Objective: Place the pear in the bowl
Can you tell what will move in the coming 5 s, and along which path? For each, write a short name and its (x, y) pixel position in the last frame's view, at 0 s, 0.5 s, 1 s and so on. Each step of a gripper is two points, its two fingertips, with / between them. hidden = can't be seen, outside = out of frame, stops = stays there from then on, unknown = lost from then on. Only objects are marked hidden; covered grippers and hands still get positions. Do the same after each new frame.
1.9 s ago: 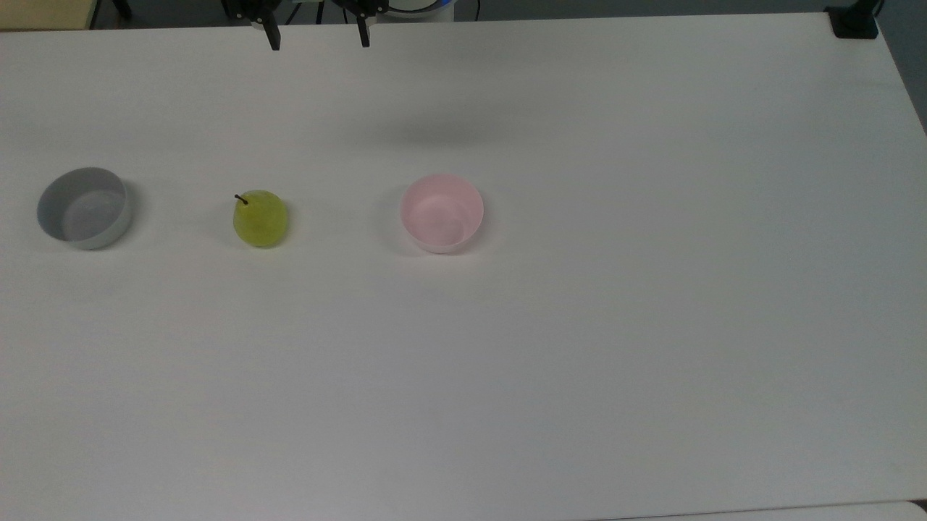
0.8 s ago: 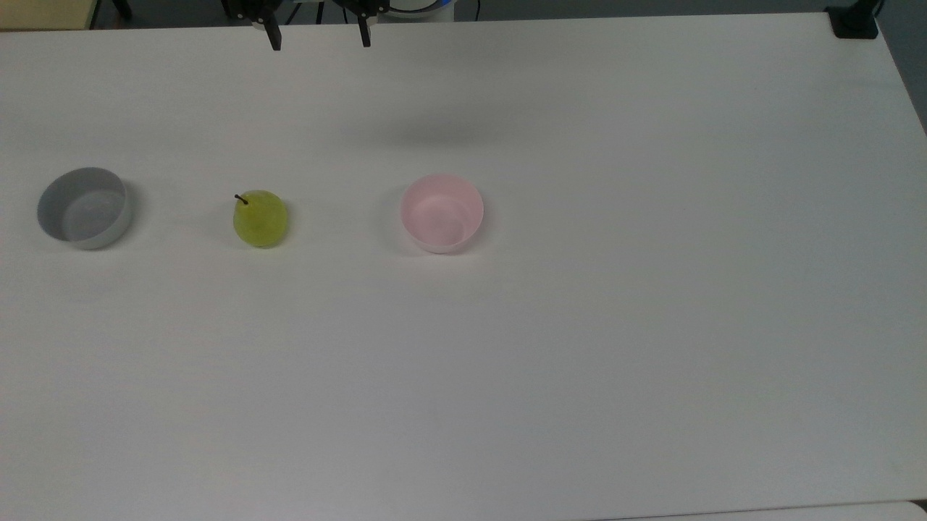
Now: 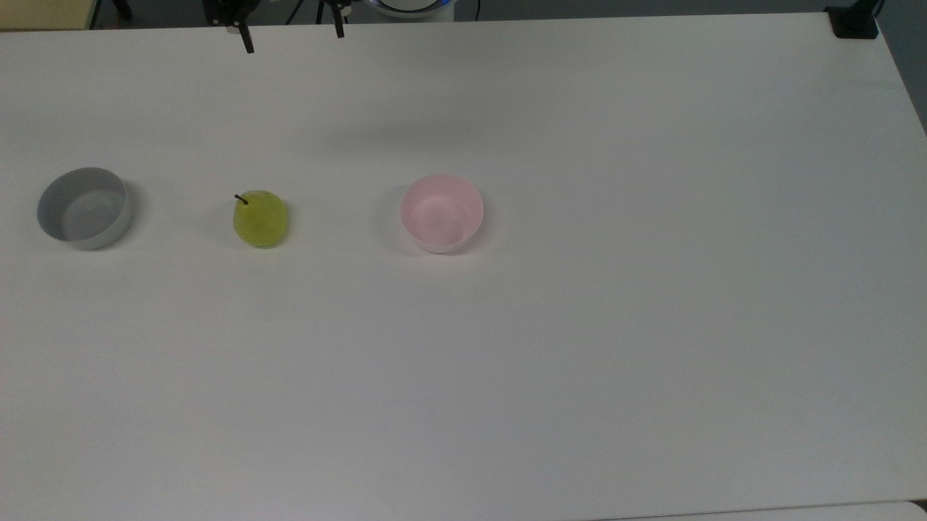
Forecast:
green pear: (261, 219) (261, 219) (261, 219) (261, 219) (261, 219) (263, 220) (260, 217) (255, 188) (260, 136) (275, 91) (299, 84)
gripper: (253, 44)/(335, 32) (199, 38)/(281, 28) (176, 83)/(252, 76) (208, 168)/(276, 168) (226, 205)/(291, 205) (235, 221)/(294, 221) (242, 225)/(287, 225) (232, 196)/(281, 196) (233, 137)/(286, 135) (246, 90)/(301, 86) (270, 88)/(325, 79)

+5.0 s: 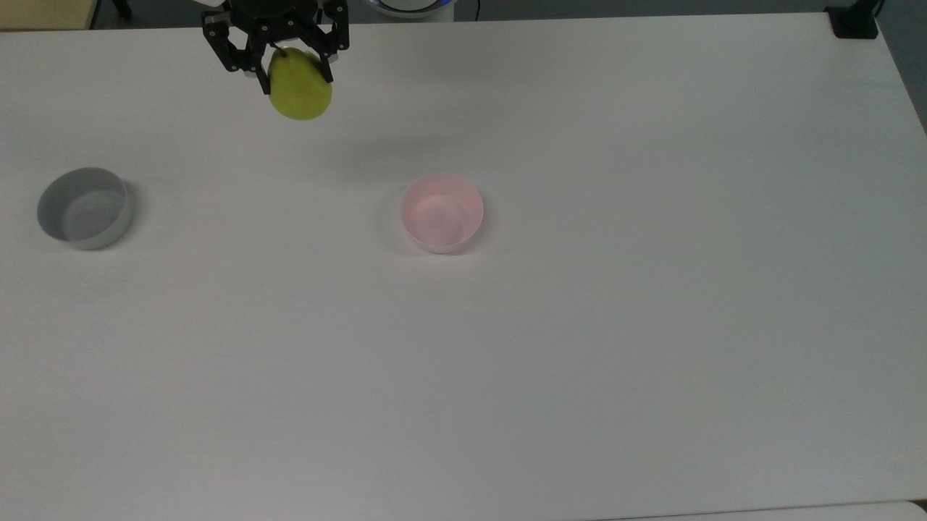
green pear: (300, 84) (339, 89) (400, 117) (417, 166) (437, 199) (441, 211) stops
gripper: (271, 88)/(326, 79) (312, 95)/(363, 76) (377, 126)/(429, 114) (391, 169)/(441, 163) (423, 208)/(470, 205) (428, 224)/(474, 220) (419, 222)/(479, 219) (399, 188)/(467, 186) (346, 114)/(420, 116) (307, 50)/(383, 55) (262, 24)/(340, 24)

